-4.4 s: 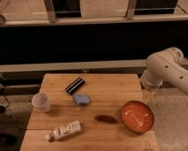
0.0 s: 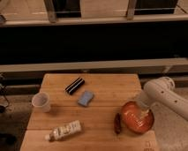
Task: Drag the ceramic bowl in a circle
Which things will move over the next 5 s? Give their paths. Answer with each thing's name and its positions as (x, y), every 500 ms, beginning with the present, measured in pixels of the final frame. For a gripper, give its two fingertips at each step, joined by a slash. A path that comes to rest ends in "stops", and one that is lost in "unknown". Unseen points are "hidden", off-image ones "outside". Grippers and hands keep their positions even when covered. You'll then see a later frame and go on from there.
orange ceramic bowl: (137, 117) (137, 117) (137, 117) (136, 115) (134, 114) (132, 113) (130, 111) (128, 110) (126, 108) (124, 107) (122, 105)
robot's right gripper: (140, 126)/(129, 106) (138, 125)/(126, 106) (137, 125)/(125, 106) (135, 122)/(123, 105) (132, 119)/(125, 109) (128, 117)/(120, 108) (121, 109)/(120, 108) (117, 109)/(116, 108) (112, 105)/(111, 105) (110, 102)/(109, 102) (107, 101)/(106, 101)

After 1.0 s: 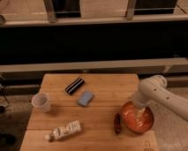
orange ceramic bowl: (137, 117) (136, 115) (134, 114) (132, 113) (130, 111) (128, 110) (126, 108) (124, 107) (122, 105) (120, 104) (119, 104)
robot's right gripper: (137, 125)/(125, 106) (135, 122)/(123, 105) (132, 119)/(125, 109) (128, 117)/(120, 108) (121, 109)/(120, 108) (117, 109)/(116, 108) (112, 105)/(111, 105) (110, 102)/(109, 102) (107, 101)/(106, 101) (107, 104)/(106, 103) (103, 105)/(102, 104)

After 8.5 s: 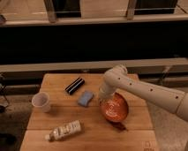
orange ceramic bowl: (114, 107) (113, 113) (121, 117) (127, 113) (127, 105) (117, 99) (113, 104) (115, 113) (118, 122) (120, 117) (123, 109)
dark red pepper: (117, 125) (117, 131) (117, 135) (117, 136) (117, 136) (117, 136) (117, 137) (118, 139) (118, 140) stops
robot's right gripper: (99, 110)/(98, 110) (98, 115)/(97, 115) (106, 117)/(105, 117) (115, 114)/(114, 113) (114, 104)/(113, 104) (103, 100)/(102, 100) (89, 104)/(87, 104) (87, 117)/(85, 117) (102, 125)/(100, 124) (112, 120)/(111, 119) (115, 110)/(107, 108)

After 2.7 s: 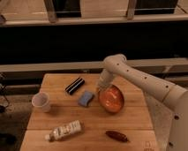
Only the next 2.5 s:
orange ceramic bowl: (111, 98) (114, 107) (116, 116) (119, 122) (121, 114) (124, 106)
dark red pepper: (117, 136) (117, 138) (118, 139) stops
robot's right gripper: (97, 100)/(96, 100) (86, 109)/(84, 108) (91, 122)/(90, 122) (107, 124)/(106, 124) (113, 115)/(111, 114) (115, 110)/(103, 106)

